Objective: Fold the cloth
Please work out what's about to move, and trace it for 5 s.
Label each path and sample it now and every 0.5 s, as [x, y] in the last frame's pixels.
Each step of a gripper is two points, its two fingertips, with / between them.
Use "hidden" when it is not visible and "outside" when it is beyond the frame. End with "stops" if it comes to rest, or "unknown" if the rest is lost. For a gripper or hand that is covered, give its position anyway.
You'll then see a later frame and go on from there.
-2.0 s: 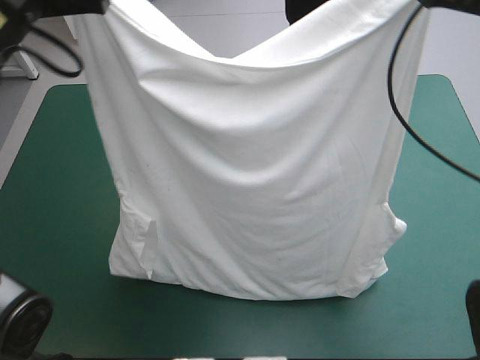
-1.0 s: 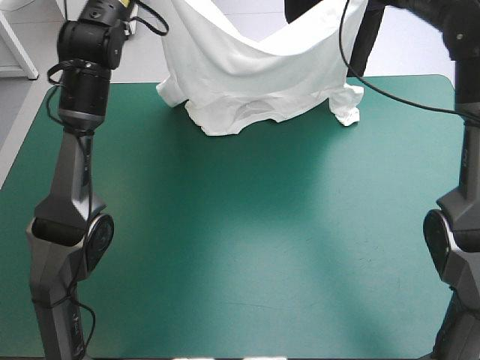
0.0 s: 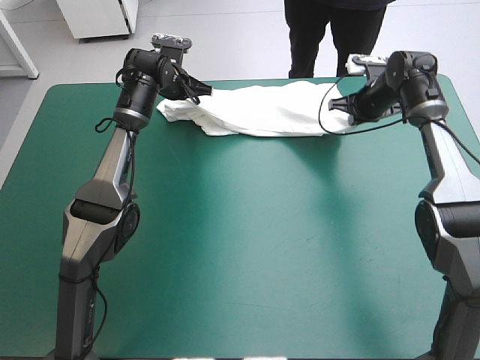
white T-shirt: [261, 110] [259, 141] [256, 179] [255, 202] [256, 212] [257, 218] stops
left gripper: [182, 97]/[186, 98] [164, 169]/[168, 170] [148, 248]/[151, 248] [141, 292]/[144, 293] [140, 309]/[143, 310] [138, 300]/[148, 303] [137, 255]/[158, 260] [141, 216]/[163, 219] [145, 196]/[164, 198] [151, 197]/[163, 198] [158, 197]/[161, 197]
right gripper: [350, 122]/[354, 122] [362, 176]/[365, 176] [371, 241]/[374, 241] [376, 281]/[379, 281] [377, 299]/[380, 299] [375, 294]/[384, 297] [368, 256]/[388, 264] [361, 225]/[378, 233] [357, 209]/[373, 218] [355, 203]/[372, 210] [349, 190]/[367, 196]

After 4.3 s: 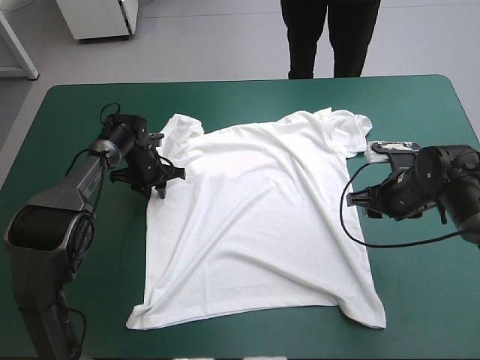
white T-shirt: [257, 218] [257, 218] [257, 218] [257, 218] [256, 218] [255, 219] [255, 203] [255, 174] [255, 145] [252, 146] [249, 153]
left gripper: [146, 197]/[163, 198] [157, 197]/[162, 197] [158, 197]/[161, 197] [158, 197]/[161, 197] [158, 192]/[161, 192] [158, 187]/[161, 187] [143, 156]/[146, 156] [119, 108]/[123, 108] [96, 60]/[99, 60] [108, 88]/[111, 89] [128, 133]/[131, 134]
right gripper: [357, 209]/[373, 218] [353, 194]/[370, 201] [345, 187]/[364, 190] [336, 180]/[358, 180] [334, 177]/[348, 177] [333, 175]/[339, 175] [347, 146]/[350, 146] [371, 98]/[375, 98] [395, 51]/[399, 51] [385, 85]/[388, 85] [367, 136]/[370, 136]

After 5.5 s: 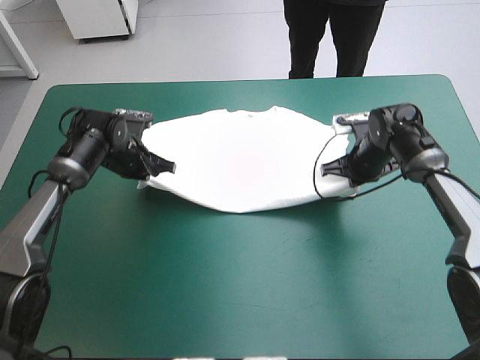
white T-shirt: [246, 159] [250, 200] [252, 228] [252, 236] [252, 236] [252, 236] [252, 236] [252, 236] [253, 236] [256, 237] [257, 237]
left gripper: [147, 176]/[150, 177] [141, 254]/[144, 255] [138, 298]/[141, 299] [128, 300]/[140, 301] [116, 265]/[134, 268] [106, 221]/[128, 223] [108, 207]/[127, 208] [118, 211]/[127, 212] [137, 213]/[141, 213] [171, 212]/[174, 212] [186, 212]/[198, 212]
right gripper: [349, 185]/[353, 185] [368, 258]/[371, 258] [377, 293]/[380, 293] [368, 287]/[378, 289] [361, 258]/[377, 264] [361, 245]/[377, 253] stops

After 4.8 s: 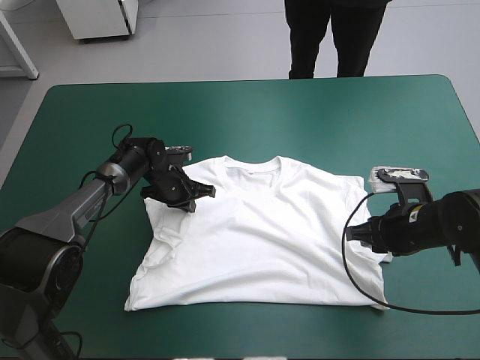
left gripper: [191, 211]/[193, 211] [181, 212]/[204, 214] [171, 194]/[196, 197] [166, 191]/[190, 194] [166, 189]/[190, 192] [167, 188]/[191, 191] [167, 186]/[191, 189] [168, 186]/[192, 188] [168, 185]/[192, 187] [166, 190]/[190, 192] [155, 214]/[179, 217]
right gripper: [361, 245]/[377, 253] [361, 244]/[377, 251] [369, 241]/[386, 247] [377, 246]/[398, 246] [382, 257]/[400, 259] [379, 257]/[388, 259] [367, 254]/[371, 256] [343, 245]/[346, 247] [328, 245]/[331, 247] [332, 250]/[347, 250] [339, 252]/[361, 251]

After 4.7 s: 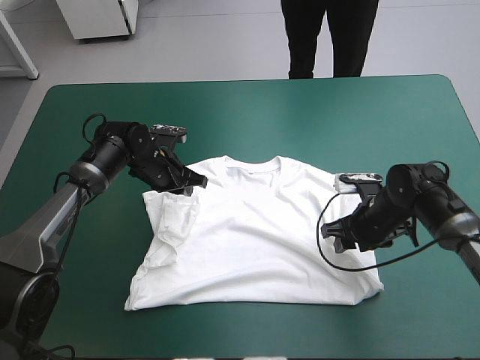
white T-shirt: [257, 236] [257, 236] [257, 236] [257, 236] [257, 236] [257, 236] [257, 236] [257, 236] [257, 236] [257, 235] [259, 217]
left gripper: [164, 193]/[189, 196] [148, 230]/[172, 233] [133, 267]/[156, 270] [117, 304]/[140, 308] [122, 306]/[145, 307] [135, 302]/[145, 302] [140, 301]/[143, 301] [140, 301]/[143, 301] [140, 301]/[143, 301] [143, 291]/[146, 291] [149, 235]/[152, 236]
right gripper: [337, 252]/[360, 250] [340, 252]/[361, 252] [343, 252]/[363, 253] [346, 252]/[364, 255] [346, 252]/[364, 256] [352, 253]/[370, 260] [359, 272]/[377, 279] [363, 291]/[382, 297] [365, 286]/[383, 289] [369, 285]/[373, 286] [371, 247]/[374, 249]

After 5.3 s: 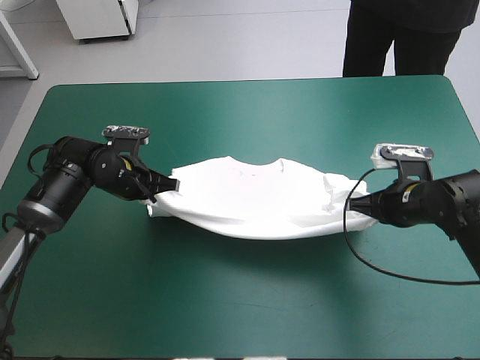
white T-shirt: [260, 199] [260, 186] stops
left gripper: [149, 198]/[151, 199] [164, 155]/[167, 155] [166, 164]/[172, 164] [161, 162]/[177, 164] [162, 145]/[185, 149] [225, 165]/[243, 173] [243, 185]/[253, 189] [248, 190]/[254, 192] [251, 193]/[254, 194] stops
right gripper: [371, 216]/[374, 218] [363, 165]/[366, 166] [352, 166]/[358, 167] [348, 159]/[364, 160] [346, 153]/[368, 155] [350, 154]/[371, 155] [352, 152]/[373, 154] [355, 162]/[375, 166] [370, 173]/[390, 182] [356, 183]/[377, 191] [349, 189]/[369, 197]

